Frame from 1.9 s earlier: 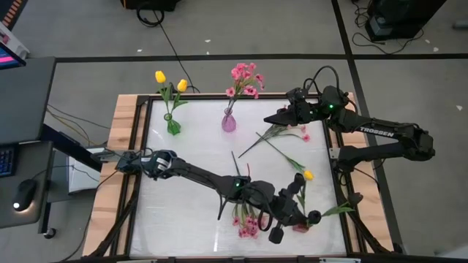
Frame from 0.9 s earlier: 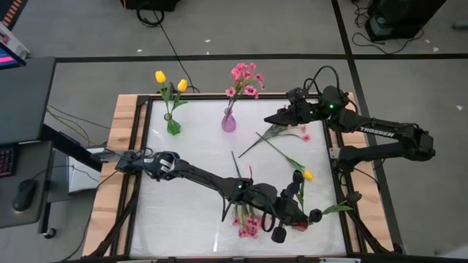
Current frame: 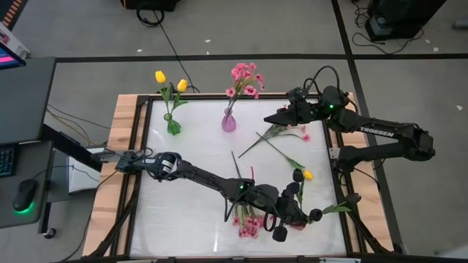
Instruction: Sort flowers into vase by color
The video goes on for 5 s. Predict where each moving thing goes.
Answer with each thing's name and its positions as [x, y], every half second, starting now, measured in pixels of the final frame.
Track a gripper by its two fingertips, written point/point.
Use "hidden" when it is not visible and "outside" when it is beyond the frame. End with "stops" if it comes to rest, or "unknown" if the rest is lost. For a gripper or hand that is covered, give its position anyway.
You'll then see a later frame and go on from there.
black tulip: [307, 218] [308, 215] [302, 216] [301, 217] [299, 217] [296, 220] [293, 222] stops
robot's left gripper: [311, 222]/[311, 222] [312, 217]/[310, 224] [311, 214]/[309, 224] [308, 211]/[306, 226] [303, 208]/[300, 223] [293, 203]/[289, 218] [278, 197]/[274, 212] [258, 190]/[250, 203] [245, 187]/[236, 200] [234, 181]/[227, 195] [237, 180]/[230, 195]

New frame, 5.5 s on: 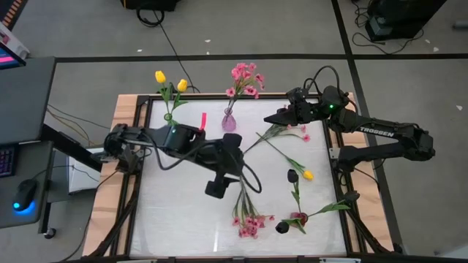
robot's left gripper: [244, 165]/[239, 180] [249, 161]/[245, 177] [241, 162]/[238, 177] [231, 166]/[228, 180] [231, 173]/[227, 186] [231, 176]/[227, 189] [235, 185]/[229, 197] [245, 188]/[238, 198] [249, 191]/[239, 197] [250, 191]/[240, 196] [248, 190]/[241, 194]

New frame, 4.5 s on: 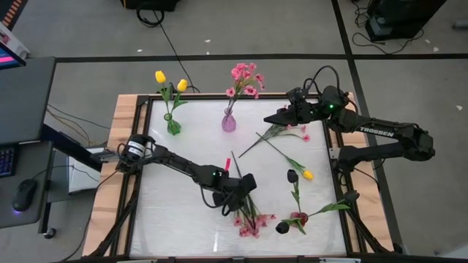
pink flower bunch: [247, 210] [248, 209] [249, 209] [254, 206] [257, 202] [257, 195] [252, 184] [246, 166] [239, 145] [221, 114] [209, 86]
robot's left gripper: [250, 191]/[240, 196] [248, 190]/[241, 194] [247, 193]/[243, 195] [245, 194]/[244, 195] [245, 194]/[244, 194] [244, 192]/[244, 193] [239, 185]/[239, 185] [234, 169]/[234, 169] [225, 155]/[225, 155] [210, 132]/[210, 132] [210, 108]/[210, 108]

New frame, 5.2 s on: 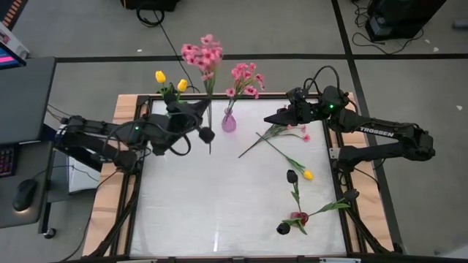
pink flower bunch: [205, 76] [205, 72] [214, 68] [202, 60] [201, 59] [208, 64] [212, 68] [215, 70] [218, 72] [220, 74] [222, 77]
robot's left gripper: [210, 99]/[210, 99] [207, 93]/[207, 93] [216, 89]/[216, 89] [209, 77]/[209, 77] [212, 78]/[212, 79] [218, 81]/[218, 81] [220, 83]/[221, 83] [221, 82]/[221, 82] [224, 85]/[224, 85] [226, 88]/[226, 88] [228, 91]/[228, 91]

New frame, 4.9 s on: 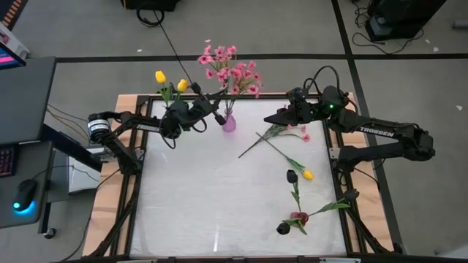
pink flower bunch: [222, 76] [224, 79] [226, 83] [226, 86] [226, 86] [226, 87] [227, 88] [225, 89] [220, 90] [217, 92] [215, 93]
robot's left gripper: [228, 90]/[228, 90] [229, 92]/[229, 92] [230, 96]/[230, 97] [231, 99]/[231, 99] [231, 100]/[231, 100] [230, 100]/[231, 101] [230, 100]/[233, 104] [230, 100]/[233, 105] [226, 98]/[230, 104] [221, 98]/[225, 104] [219, 100]/[223, 105]

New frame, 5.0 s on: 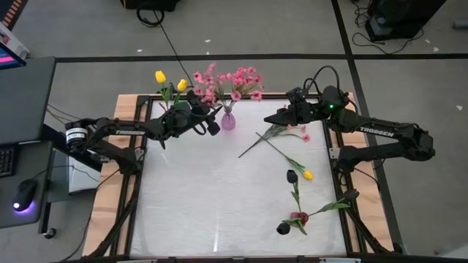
robot's left gripper: [219, 100]/[223, 105] [215, 101]/[219, 107] [206, 102]/[211, 110] [197, 108]/[202, 116] [202, 132]/[205, 140] [203, 146]/[205, 154] [202, 168]/[201, 176] [199, 181]/[197, 187] stops
robot's right gripper: [270, 118]/[264, 119] [270, 118]/[264, 119] [270, 118]/[264, 119] [270, 118]/[264, 119] [270, 118]/[264, 119] [270, 118]/[264, 119] [270, 118]/[264, 119] [270, 118]/[264, 119] [267, 106]/[263, 109] [267, 94]/[264, 98] [264, 102]/[263, 102]

